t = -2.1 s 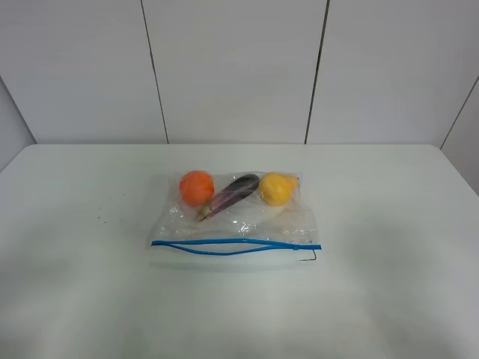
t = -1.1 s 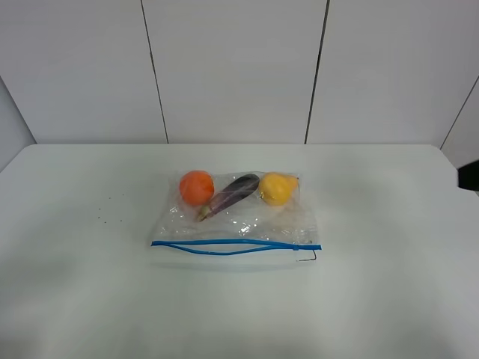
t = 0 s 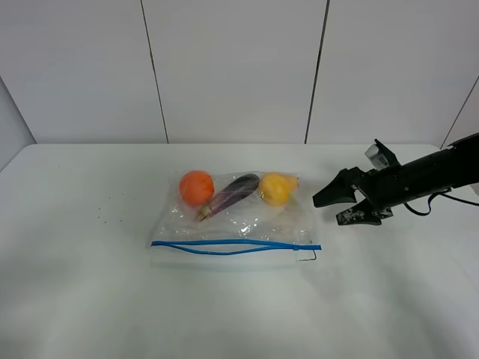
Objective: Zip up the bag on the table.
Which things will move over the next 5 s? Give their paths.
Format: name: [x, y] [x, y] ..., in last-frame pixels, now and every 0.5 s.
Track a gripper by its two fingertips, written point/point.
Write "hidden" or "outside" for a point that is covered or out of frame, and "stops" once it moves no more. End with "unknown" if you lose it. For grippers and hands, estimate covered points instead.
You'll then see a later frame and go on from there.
clear blue-zipper bag of produce: [237, 214] [237, 214] [237, 214] [236, 214] [235, 214] [233, 213] [232, 204] [231, 192] [230, 185] [229, 178] [228, 173]
right gripper: [314, 204]/[338, 222] [300, 214]/[318, 230] [294, 224]/[308, 240] [294, 230]/[305, 241] [299, 236]/[304, 242] [299, 235]/[302, 240] [297, 221]/[300, 227] [295, 204]/[298, 209] [290, 192]/[292, 197] [284, 183]/[285, 188] [278, 176]/[279, 180]

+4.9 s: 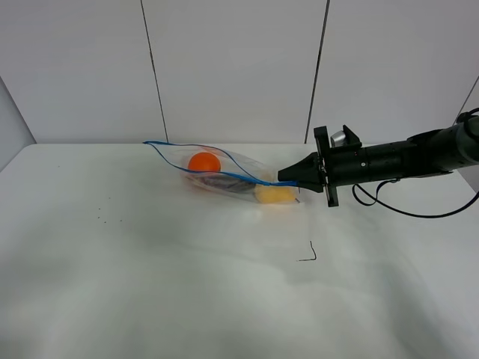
left gripper: outside outside outside [61, 34]/[88, 90] [155, 53]/[170, 110] [225, 105]/[228, 162] [261, 141]/[265, 191] [265, 150]/[269, 191] [269, 159]/[273, 190] [270, 168]/[272, 185] [269, 171]/[272, 179]

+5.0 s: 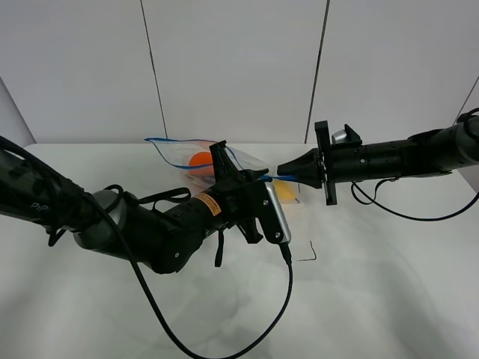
left gripper: [269, 171]/[272, 179] [269, 171]/[271, 178] [245, 161]/[247, 167] [197, 151]/[200, 158] [164, 145]/[167, 151] [142, 143]/[146, 149] [137, 141]/[144, 151] [115, 137]/[140, 162] [82, 148]/[124, 167] [61, 160]/[110, 158] [73, 165]/[112, 163]

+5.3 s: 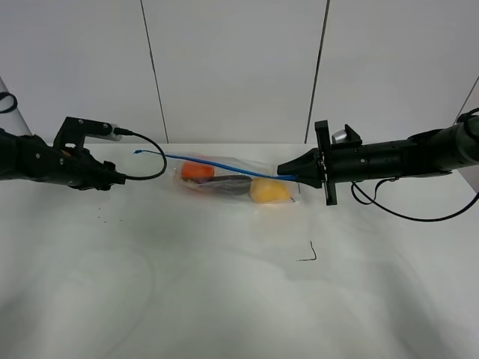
clear blue-zipper bag of produce: [227, 177] [227, 177] [227, 177] [227, 177] [227, 178] [227, 179] [227, 179] [227, 179] [227, 180] [224, 194] [222, 208]
left gripper: [81, 169]/[114, 166] [84, 175]/[121, 176] [68, 158]/[109, 156] [40, 196]/[74, 194] [11, 233]/[39, 232] outside outside outside outside outside outside
right gripper: [278, 171]/[278, 175] [278, 171]/[278, 175] [278, 171]/[278, 175] [278, 172]/[278, 177] [278, 174]/[278, 179] [278, 175]/[278, 179] [278, 175]/[278, 179] [278, 175]/[278, 179] [279, 175]/[281, 180] [291, 176]/[306, 185] [303, 178]/[332, 190]

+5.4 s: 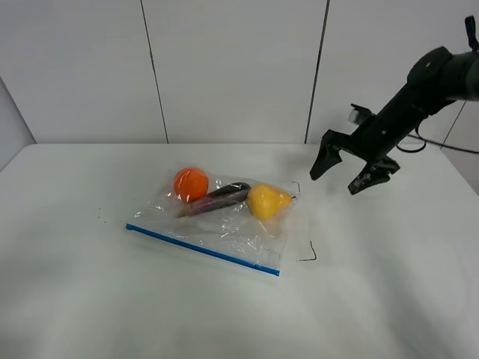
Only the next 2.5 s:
right gripper: [312, 179]/[351, 193] [340, 189]/[387, 198] [369, 200]/[422, 203] [397, 210]/[458, 208] [447, 283]/[478, 279] outside

